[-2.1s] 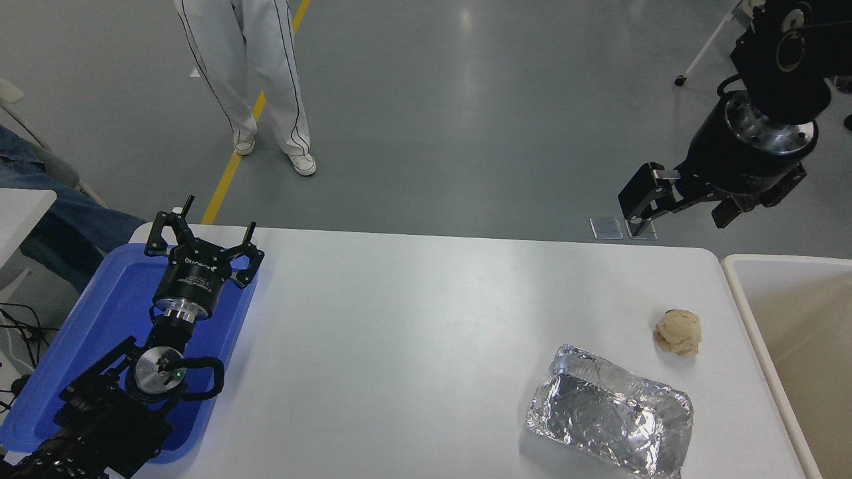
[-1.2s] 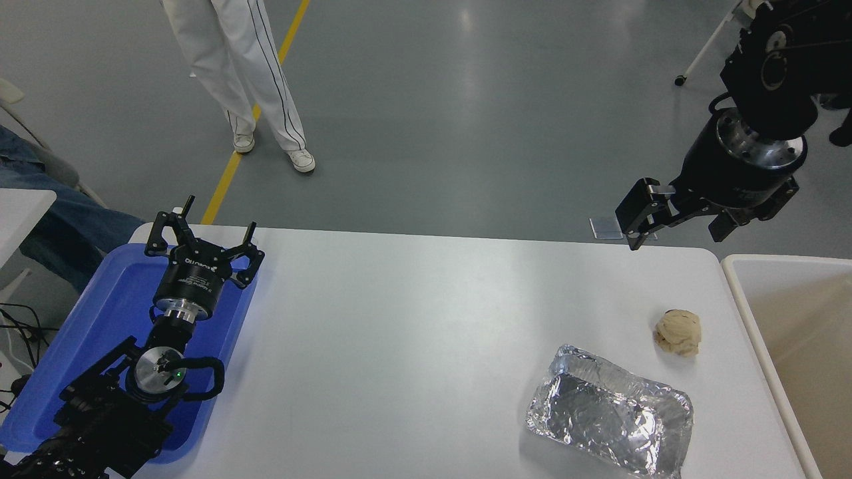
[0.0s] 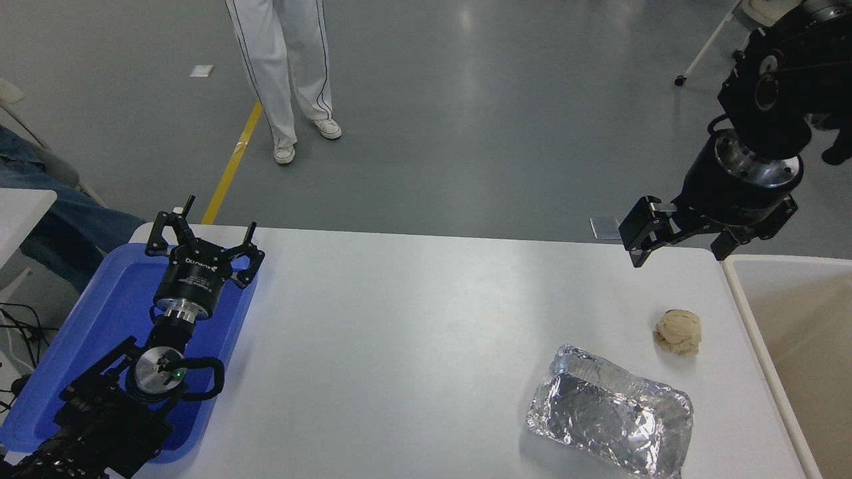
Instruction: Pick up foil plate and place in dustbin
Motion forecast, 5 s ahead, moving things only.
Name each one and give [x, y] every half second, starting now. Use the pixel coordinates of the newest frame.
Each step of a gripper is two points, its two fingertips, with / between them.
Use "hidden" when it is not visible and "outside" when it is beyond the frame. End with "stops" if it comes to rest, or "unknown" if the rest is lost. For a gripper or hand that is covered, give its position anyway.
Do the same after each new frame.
silver foil plate: [611, 411] [611, 411] [611, 411] [611, 411] [611, 411] [611, 411] [611, 411] [612, 412] [618, 411] [634, 406] [641, 353]
robot's right gripper: [640, 256]/[717, 251] [690, 278]/[771, 277] [721, 327]/[802, 338] [729, 392]/[807, 415] [693, 390]/[758, 413] [676, 419]/[738, 440] [654, 443]/[706, 465] [672, 463]/[672, 463] [675, 465]/[675, 465] [699, 459]/[699, 459] [724, 403]/[724, 403]

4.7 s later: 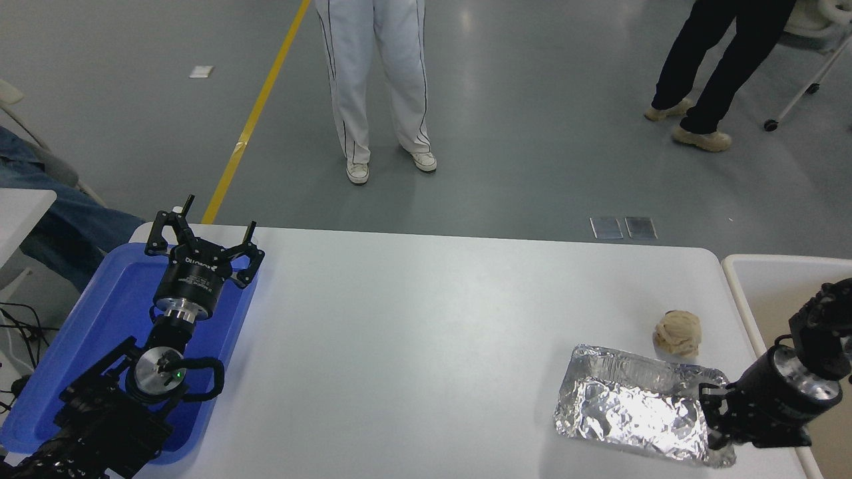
silver foil plate: [643, 404] [639, 318] [645, 254] [667, 227] [748, 242] [811, 277] [832, 308] [829, 309] [827, 304] [832, 306] [833, 323]
robot's right gripper: [715, 449]/[715, 449] [719, 357]/[719, 357] [727, 268]/[727, 268] [744, 245]/[744, 245] outside outside outside outside outside outside outside

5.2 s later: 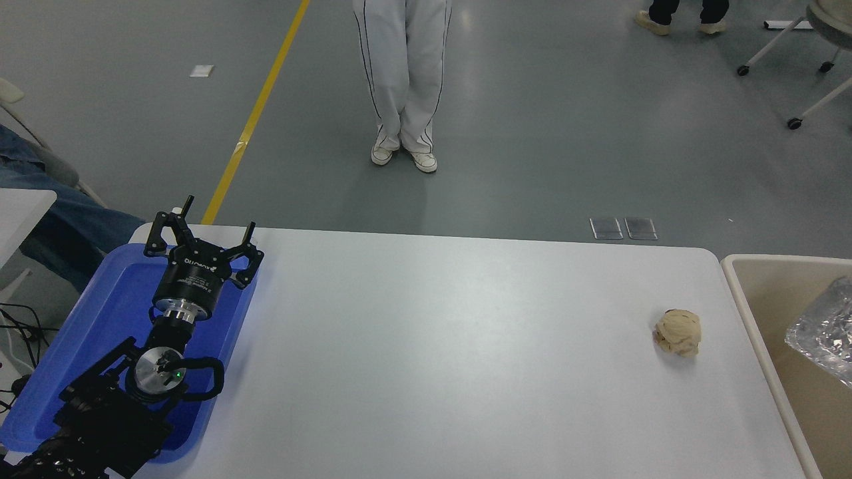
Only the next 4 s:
robot's right gripper: outside outside outside outside [825, 352]/outside [751, 348]/[823, 383] [716, 280]/[795, 298] [660, 241]/[739, 246] [669, 235]/[753, 234]

